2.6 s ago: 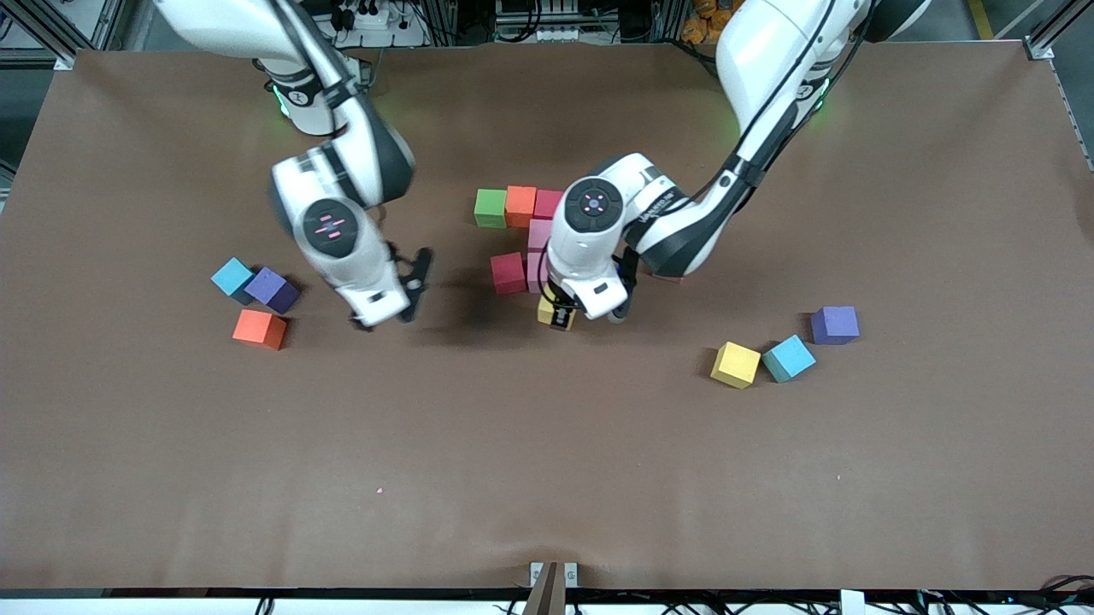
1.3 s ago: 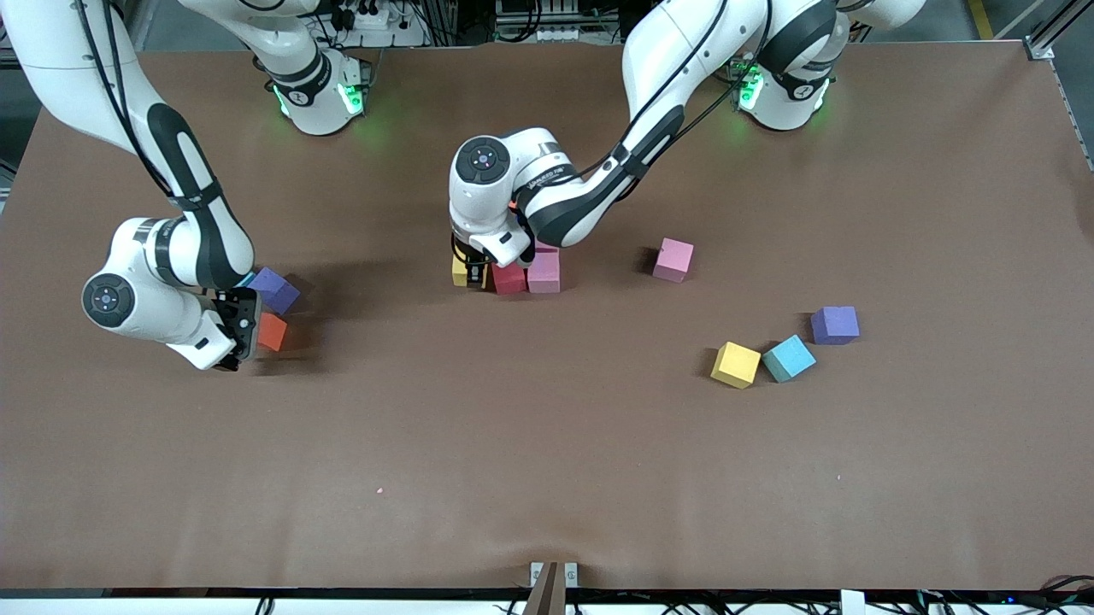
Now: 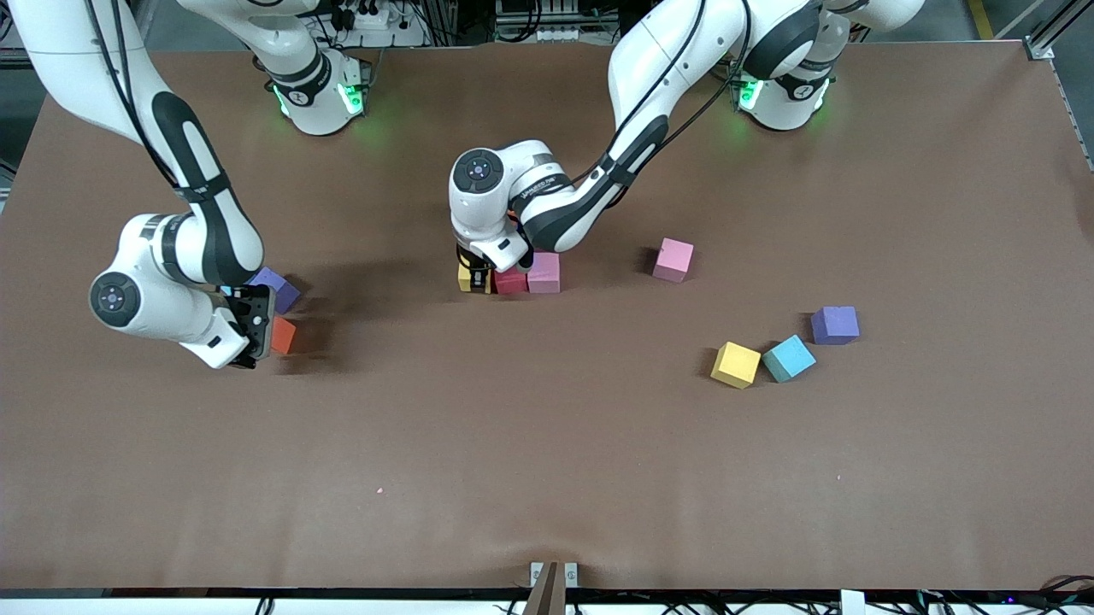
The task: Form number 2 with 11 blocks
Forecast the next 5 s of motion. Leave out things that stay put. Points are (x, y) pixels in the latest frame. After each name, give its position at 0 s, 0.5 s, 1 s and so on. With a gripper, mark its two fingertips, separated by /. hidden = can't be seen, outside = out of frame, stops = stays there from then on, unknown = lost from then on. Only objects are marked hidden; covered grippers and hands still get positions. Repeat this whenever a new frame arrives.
orange block: (270, 335) (270, 335) (275, 341) (284, 346) (304, 339) (328, 329) hidden hidden hidden hidden hidden
robot's left gripper: (478, 286)/(479, 261) (481, 283)/(482, 258) (485, 281)/(486, 256) (487, 282)/(488, 256) (482, 282)/(484, 242) (495, 280)/(497, 237) (572, 325)/(570, 278) (689, 378)/(685, 328) (751, 385)/(752, 334) (766, 385)/(776, 336) (781, 390)/(792, 341)
robot's right gripper: (262, 353)/(267, 309) (268, 353)/(274, 310) (273, 353)/(277, 326) (284, 361)/(288, 333) (318, 349)/(326, 322) (328, 340)/(340, 314) (350, 331)/(366, 308) (395, 320)/(414, 299) (446, 311)/(471, 299) (467, 308)/(494, 303) (468, 311)/(495, 308)

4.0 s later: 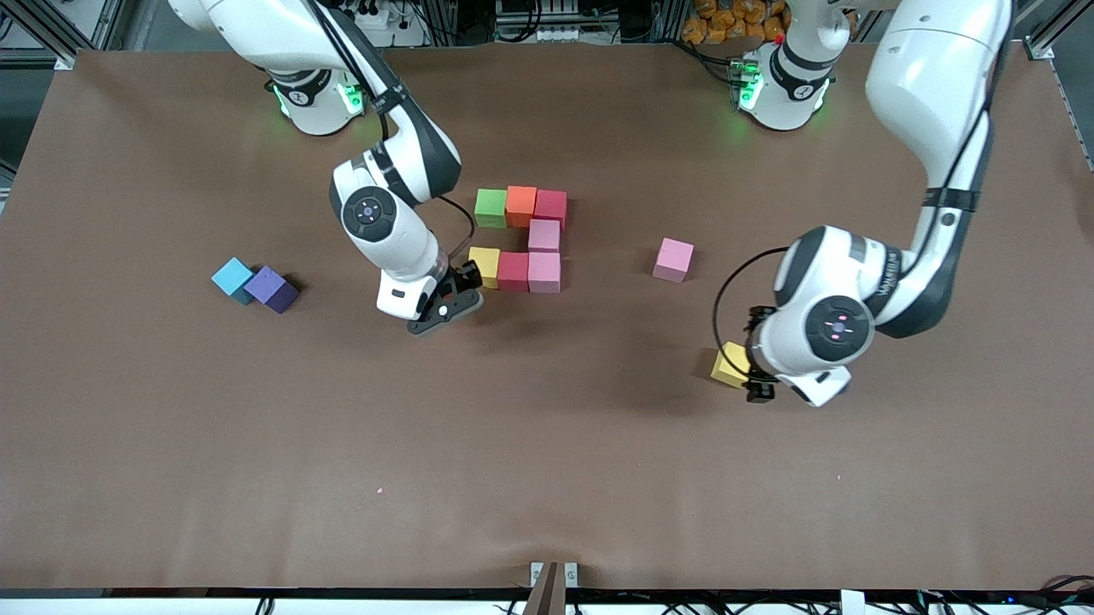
robot's left gripper: (748, 384)/(748, 334) (766, 385)/(776, 336) (781, 389)/(792, 341) (782, 391)/(793, 342) (783, 391)/(793, 342) (782, 390)/(794, 341) (825, 381)/(831, 333) (837, 358)/(844, 311) (834, 375)/(833, 327) (804, 381)/(795, 334) (784, 383)/(770, 339)
robot's right gripper: (444, 310)/(469, 297) (466, 309)/(492, 304) (468, 310)/(495, 308) (466, 311)/(493, 311) (460, 311)/(497, 311) (457, 310)/(504, 309) (390, 295)/(439, 279) (304, 315)/(344, 288) (263, 317)/(296, 284) (254, 314)/(286, 282) (249, 309)/(278, 280)

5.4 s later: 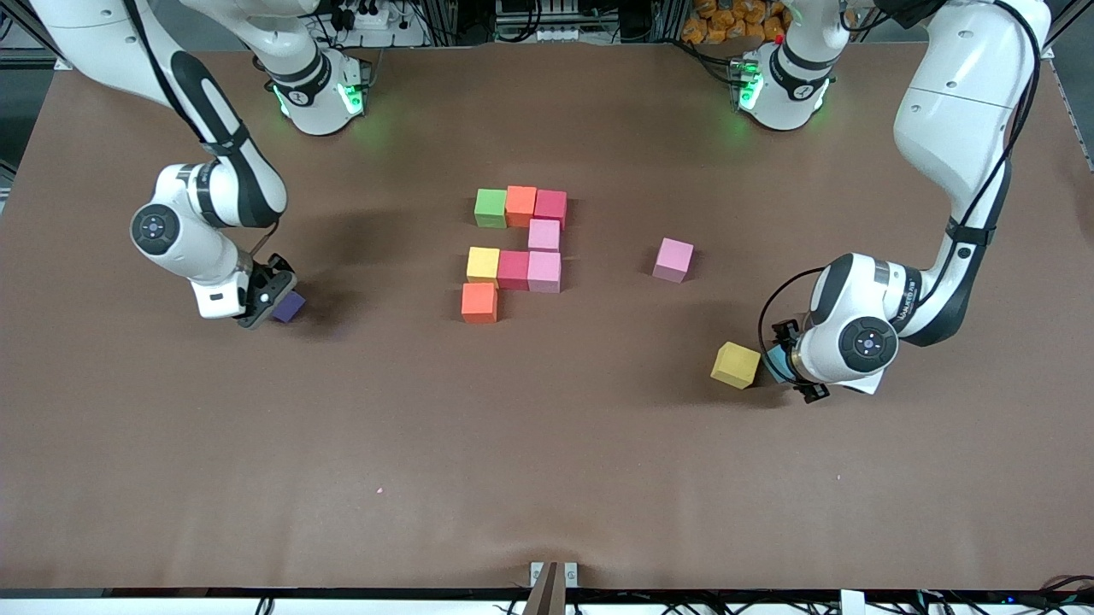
purple block: (280, 302) (316, 322) (405, 336) (458, 348) (479, 348) (480, 343) stops
light blue block: (788, 359) (788, 359) (788, 359) (788, 360) (788, 360) (788, 360) (785, 365) (770, 371) (741, 372) (674, 358) (617, 352)
robot's left gripper: (798, 385)/(778, 343) (801, 384)/(777, 344) (801, 383)/(777, 344) (805, 383)/(779, 344) (810, 384)/(783, 345) (805, 378)/(779, 340) (798, 373)/(780, 348) (796, 389)/(780, 361) (754, 390)/(745, 360) (679, 372)/(679, 342) (620, 366)/(625, 337)
robot's right gripper: (269, 310)/(287, 290) (304, 330)/(327, 310) (391, 337)/(420, 326) (455, 350)/(483, 350) (467, 344)/(494, 343) (469, 338)/(495, 339) (463, 337)/(489, 338) (465, 336)/(491, 336) (456, 336)/(500, 335) (445, 336)/(492, 332) (361, 337)/(411, 327)

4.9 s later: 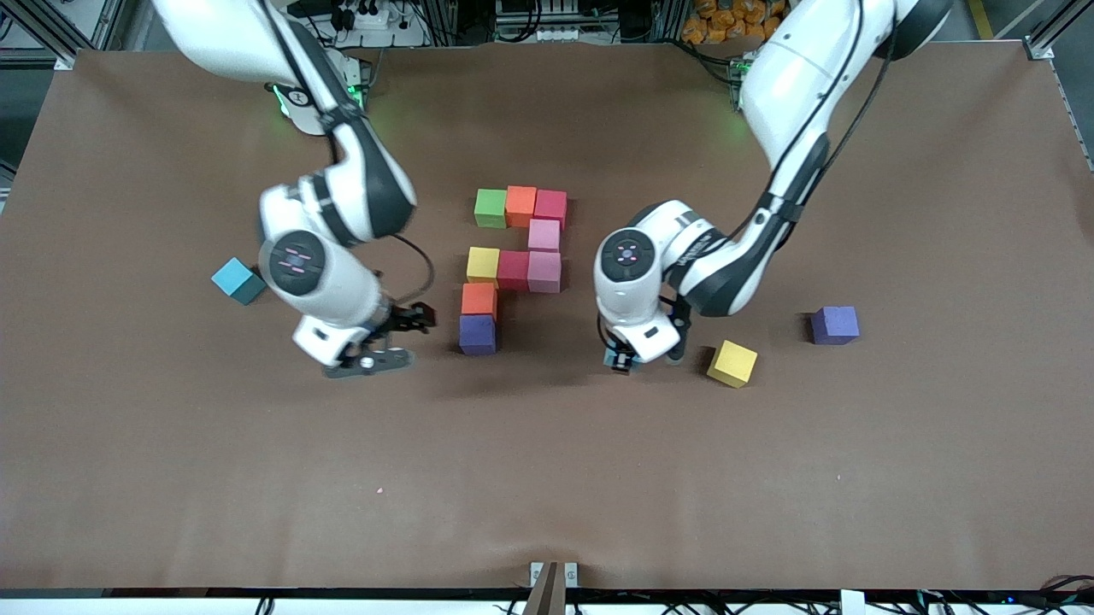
light blue block: (622, 352) (580, 350) (557, 345) (544, 349) (530, 345) (522, 339) stops
robot's left gripper: (626, 365)/(631, 337) (583, 363)/(590, 335) (560, 358)/(561, 329) (551, 365)/(548, 337) (530, 357)/(529, 329) (525, 352)/(525, 326) (522, 350)/(522, 324) (520, 348)/(521, 321) (517, 352)/(519, 312) (511, 355)/(514, 314) (528, 356)/(530, 313)
robot's right gripper: (373, 338)/(424, 329) (230, 313)/(286, 299) (111, 242)/(175, 231) (47, 184)/(120, 175) (45, 179)/(120, 170) (43, 179)/(118, 171) (35, 181)/(113, 172) (16, 177)/(97, 169) (13, 176)/(94, 168) stops

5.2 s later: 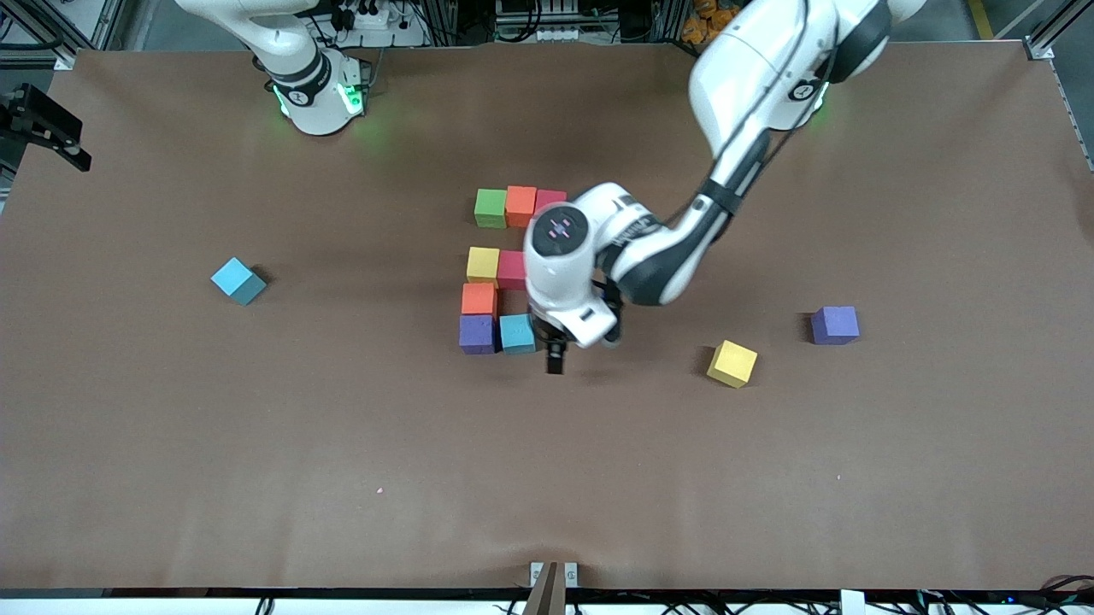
yellow block: (732, 364) (732, 364) (732, 364) (732, 364) (732, 364) (732, 363) (732, 363) (732, 362) (731, 360) (710, 356) (654, 349)
robot's left gripper: (554, 365)/(556, 320) (637, 366)/(642, 319) (714, 352)/(726, 308) (730, 362)/(743, 319) (729, 372)/(741, 330) (730, 377)/(743, 336) (735, 381)/(747, 340) (739, 383)/(750, 342) (737, 382)/(748, 341) (728, 380)/(733, 354) (658, 363)/(661, 335)
robot's right gripper: (5, 174)/(87, 166) outside/(81, 164) (11, 173)/(90, 162) outside/(72, 159) outside/(51, 155) outside/(57, 165) outside/(58, 166) outside/(60, 171) outside/(65, 179) outside/(72, 172) outside/(74, 172)

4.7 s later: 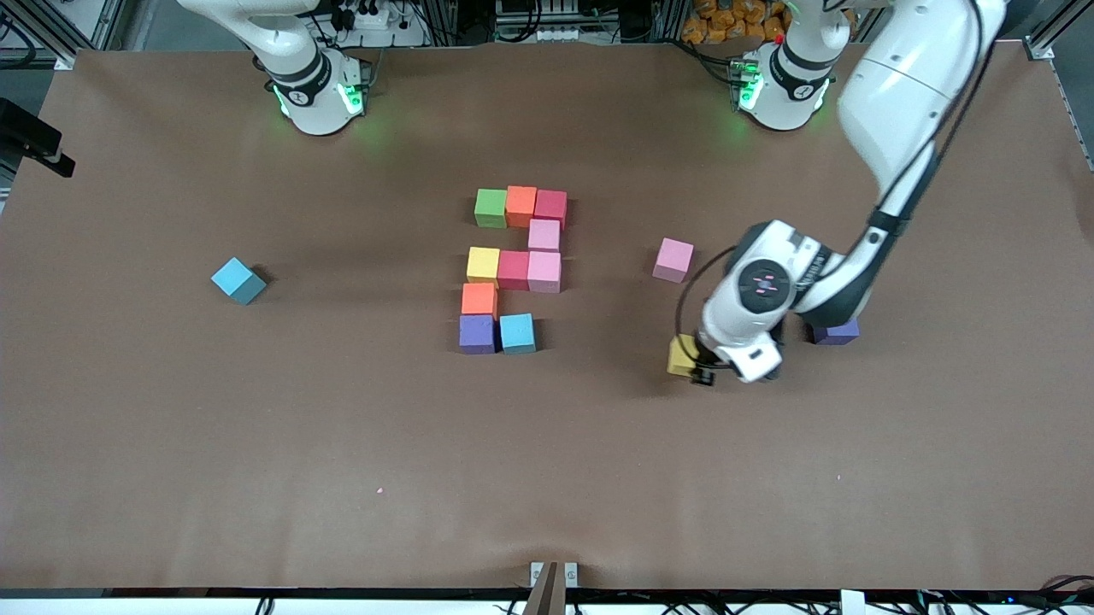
yellow block: (689, 355) (621, 343) (586, 342) (564, 334) (558, 333) (552, 336) (552, 343) (547, 343) stops
robot's left gripper: (699, 376)/(702, 349) (627, 360)/(629, 333) (592, 358)/(590, 331) (568, 347)/(567, 321) (565, 350)/(564, 324) (560, 354)/(560, 329) (559, 360)/(560, 335) (553, 359)/(555, 334) (552, 359)/(554, 334) (549, 358)/(551, 333) (547, 359)/(551, 320)

